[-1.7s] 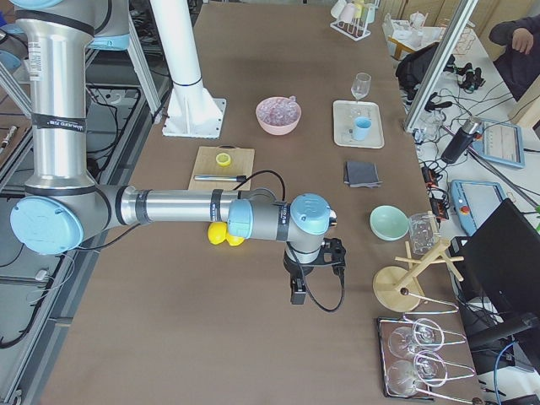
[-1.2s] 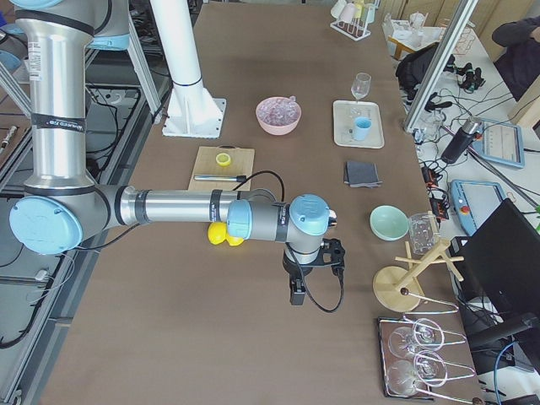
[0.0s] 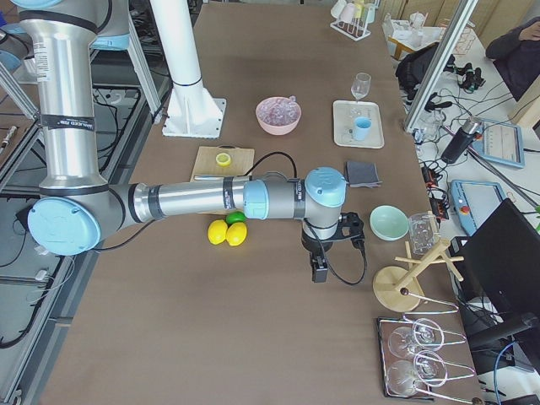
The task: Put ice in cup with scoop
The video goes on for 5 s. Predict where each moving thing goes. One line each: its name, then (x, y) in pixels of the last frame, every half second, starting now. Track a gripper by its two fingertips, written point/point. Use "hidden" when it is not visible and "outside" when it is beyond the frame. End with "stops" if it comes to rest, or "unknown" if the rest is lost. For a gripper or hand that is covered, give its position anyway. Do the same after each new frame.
robot's left gripper: (302, 0)/(301, 6) outside/(302, 5) (308, 0)/(304, 5) (310, 11)/(303, 15) (310, 23)/(299, 26) (309, 34)/(296, 36) (305, 46)/(292, 48) (299, 60)/(284, 62) (299, 71)/(283, 74) (300, 76)/(283, 79) (294, 85)/(277, 87)
robot's right gripper: (310, 250)/(316, 279) (303, 248)/(305, 277) (299, 235)/(301, 262) (299, 206)/(301, 229) (296, 192)/(296, 213) (293, 199)/(294, 220) (286, 202)/(286, 222) (282, 206)/(282, 224) (283, 208)/(283, 225) (282, 209)/(281, 222) (280, 214)/(280, 220)

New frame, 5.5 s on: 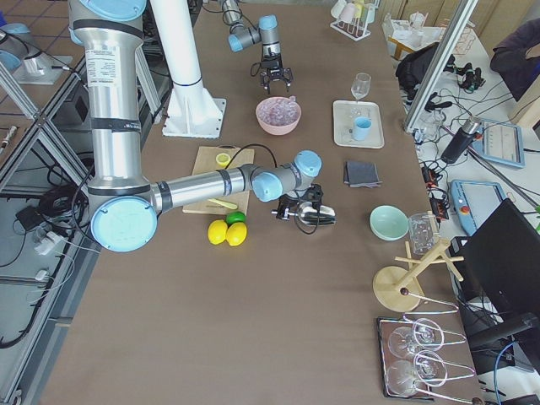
metal scoop: (310, 215) (316, 199) (314, 186) (308, 175) (300, 162) (289, 149) (280, 136) (277, 128) (267, 111) (266, 105) (266, 100)
robot's left gripper: (288, 93)/(270, 95) (288, 95)/(271, 97) (293, 97)/(276, 99) (294, 99)/(277, 102) (295, 97)/(278, 100) (296, 98)/(279, 102) (295, 98)/(277, 100) (297, 100)/(279, 102) stops
robot's right gripper: (278, 212)/(278, 217) (280, 204)/(281, 209) (293, 202)/(296, 206) (290, 199)/(295, 202) (275, 171)/(281, 174) (262, 152)/(267, 155) (259, 147)/(264, 150) (256, 133)/(261, 136) (249, 114)/(253, 117) (240, 105)/(245, 108) (246, 100)/(251, 102)

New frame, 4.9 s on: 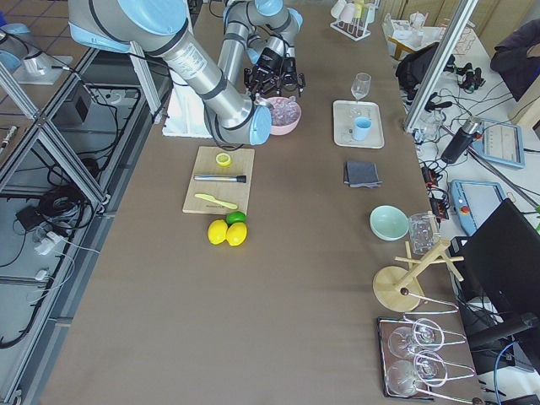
metal scoop: (265, 100) (270, 101) (275, 103) (277, 106) (278, 109) (278, 110) (278, 112) stops
robot's right gripper: (245, 100)/(250, 103) (249, 102)/(254, 104) (255, 106)/(259, 108) (258, 111)/(262, 113) (257, 113)/(262, 115) (259, 114)/(264, 116) (262, 116)/(266, 118) (264, 119)/(269, 121) (264, 124)/(268, 126) (266, 127)/(270, 128) (267, 130)/(272, 131)

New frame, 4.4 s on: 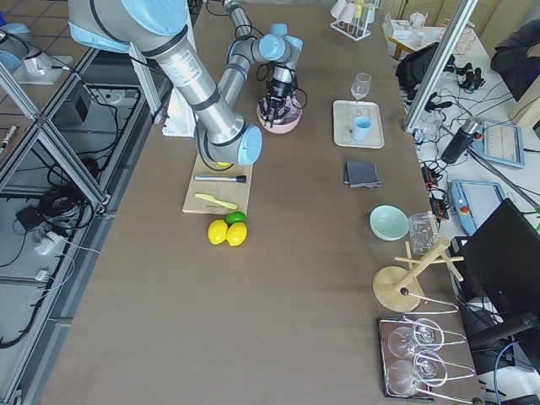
metal scoop: (278, 116) (277, 116) (277, 116) (277, 117) (277, 117) (277, 117) (278, 116) (279, 114) (281, 111) (285, 110) (299, 110)
robot's right gripper: (265, 126)/(270, 128) (267, 129)/(272, 131) (267, 133)/(272, 135) (267, 136)/(272, 137) (268, 137)/(273, 138) (269, 137)/(274, 137) (267, 134)/(272, 134) (264, 130)/(268, 130) (263, 126)/(268, 127) (269, 125)/(274, 126) (281, 126)/(285, 128)

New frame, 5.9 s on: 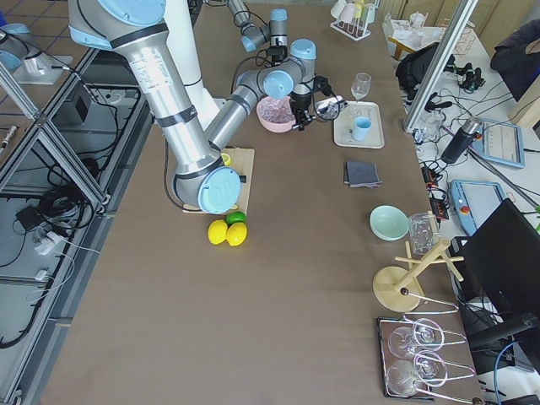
metal scoop: (325, 111) (331, 108) (338, 105) (343, 103) (346, 102) (350, 100) (349, 98) (347, 96) (345, 93) (343, 94) (341, 95)
ice cube: (334, 104) (340, 104) (346, 104) (355, 110) (373, 124) (391, 139) (397, 144) stops
robot's left gripper: (289, 87)/(272, 87) (290, 67)/(273, 68) (299, 46)/(283, 49) (304, 23)/(291, 28) (299, 4)/(291, 11) outside/(289, 6) (292, 2)/(293, 8) stops
robot's right gripper: (298, 127)/(301, 130) (307, 122)/(309, 126) (315, 108)/(316, 112) (311, 99)/(312, 103) (318, 93)/(318, 97) (325, 93)/(324, 98) (316, 94)/(316, 98) (314, 94)/(313, 98) (315, 82)/(313, 86) stops

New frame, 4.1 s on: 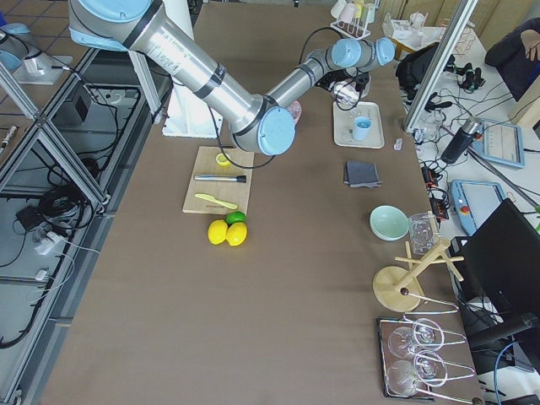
metal scoop: (344, 93) (342, 94) (340, 95) (332, 109) (319, 133) (307, 156) (301, 165) (296, 173) (295, 176) stops
robot's left gripper: (293, 3)/(295, 9) (293, 3)/(295, 9) (293, 3)/(295, 9) (293, 3)/(295, 9) (292, 4)/(294, 10) (292, 4)/(294, 10) (294, 4)/(295, 9) (296, 3)/(297, 9) (295, 4)/(297, 10) (295, 4)/(297, 10) (291, 14)/(293, 20)
robot's right gripper: (316, 80)/(314, 84) (314, 82)/(313, 87) (313, 83)/(312, 88) (306, 96)/(305, 101) (296, 128)/(297, 132) (277, 154)/(277, 158) (269, 167)/(268, 171) (266, 171)/(265, 175) (266, 174)/(266, 178) (267, 170)/(267, 180) (277, 165)/(277, 183)

